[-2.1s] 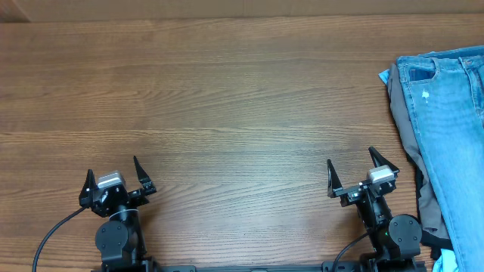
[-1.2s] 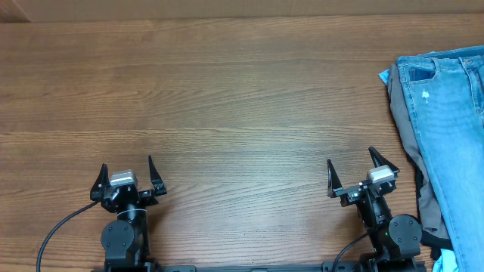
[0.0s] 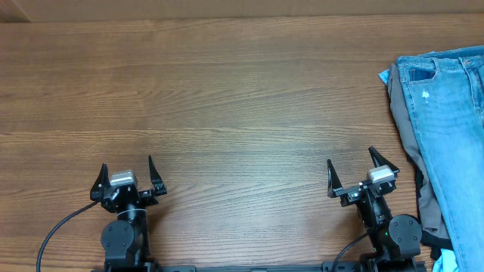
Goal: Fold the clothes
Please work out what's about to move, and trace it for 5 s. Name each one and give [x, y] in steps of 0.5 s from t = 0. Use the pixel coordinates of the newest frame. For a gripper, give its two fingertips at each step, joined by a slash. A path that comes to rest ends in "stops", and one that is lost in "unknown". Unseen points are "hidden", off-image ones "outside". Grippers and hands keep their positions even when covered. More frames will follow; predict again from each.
robot's right gripper: [328, 161]/[368, 149] [327, 161]/[367, 149] [327, 161]/[367, 149] [327, 161]/[367, 148] [328, 160]/[368, 148] [348, 151]/[390, 149] [398, 76]/[454, 83] [381, 63]/[425, 72] [423, 42]/[458, 55] [411, 45]/[439, 47] [396, 66]/[420, 63]

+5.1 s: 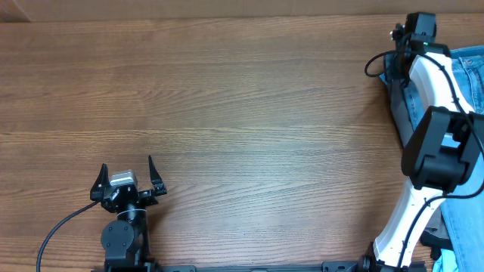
light blue jeans: [454, 134] [454, 134] [454, 134] [454, 134] [454, 134] [454, 134] [457, 136] [466, 132] [436, 125] [348, 134] [294, 145]
robot's right gripper: [392, 72]/[416, 68] [391, 78]/[423, 74] [396, 71]/[429, 69] [404, 75]/[435, 73] [398, 73]/[432, 71] [404, 75]/[428, 74] [413, 73]/[413, 73] outside outside outside [167, 4]/[167, 4]

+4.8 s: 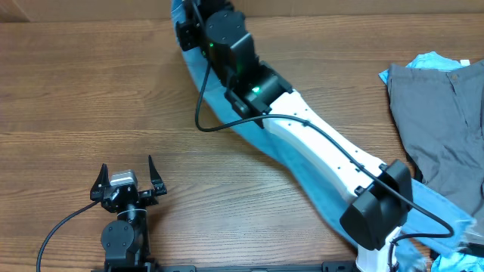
light blue jeans: [304, 147] [280, 142] [278, 148] stops
robot's left gripper: [105, 166]/[147, 157] [105, 166]/[147, 157] [105, 166]/[147, 157] [105, 166]/[147, 157] [119, 162]/[160, 157] [92, 125]/[142, 121] [111, 54]/[148, 46] [131, 67]/[159, 50] [132, 77]/[152, 64] [139, 71]/[146, 67] [131, 67]/[131, 67]
robot's right gripper: outside [145, 29]/[146, 29] [110, 66]/[145, 42] [305, 47]/[349, 48] [433, 72]/[473, 97] stops

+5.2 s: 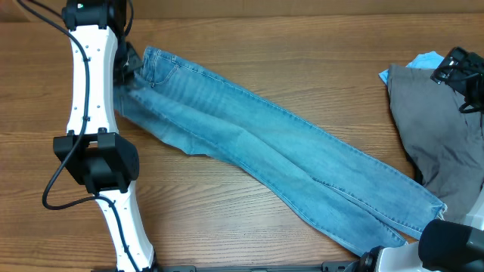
light blue jeans: [276, 147] [275, 149] [262, 152] [257, 153] [252, 154] [252, 154] [226, 159] [201, 163] [191, 165] stops
robot's left gripper: [119, 85]/[121, 85] [133, 97]/[133, 97] [113, 151]/[114, 151] [76, 191]/[117, 177] [72, 132]/[107, 121] [78, 147]/[114, 136] [102, 142]/[103, 142] [14, 158]/[32, 146] [22, 104]/[53, 80] [26, 84]/[69, 63] [27, 85]/[70, 64]
robot's right gripper: [436, 73]/[476, 99] [436, 73]/[476, 99] [436, 73]/[476, 99] [436, 73]/[476, 99] [436, 73]/[476, 99] [436, 73]/[476, 99] [436, 73]/[476, 99] [436, 73]/[476, 99] [436, 73]/[476, 99] [425, 66]/[456, 89] [346, 139]/[346, 139]

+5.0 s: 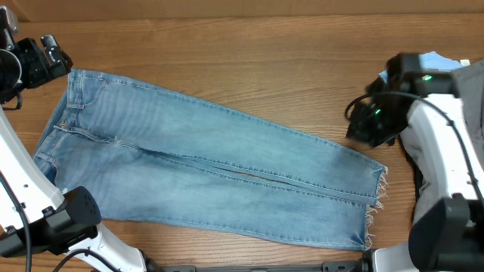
light blue jeans: [191, 165] [191, 165] [190, 162] [189, 156] [190, 154] [191, 153] [191, 153] [191, 153] [194, 146] [208, 140] [213, 138]
robot's right gripper: [346, 139]/[346, 139] [328, 161]/[328, 161] [321, 148]/[321, 148] [317, 103]/[317, 103] [342, 97]/[345, 98] [345, 167]/[345, 167] [331, 205]/[331, 205] [329, 205]/[329, 206] [329, 173]/[329, 173] [360, 148]/[360, 148] [354, 110]/[357, 112]

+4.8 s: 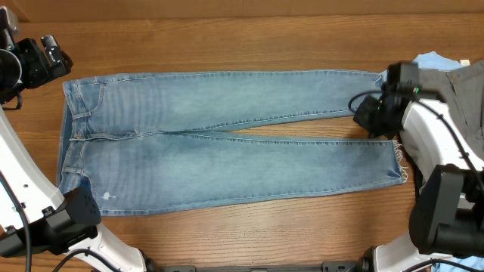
robot's left gripper: [27, 85]/[70, 64] [27, 85]/[70, 64] [22, 86]/[66, 65] [20, 95]/[60, 76] [65, 135]/[83, 118] [72, 142]/[89, 126] [82, 139]/[84, 137] [71, 126]/[74, 123] [63, 130]/[77, 118] [80, 137]/[89, 129] [78, 133]/[86, 124]
robot's right gripper: [360, 123]/[361, 123] [335, 101]/[367, 114] [363, 112]/[399, 126] stops

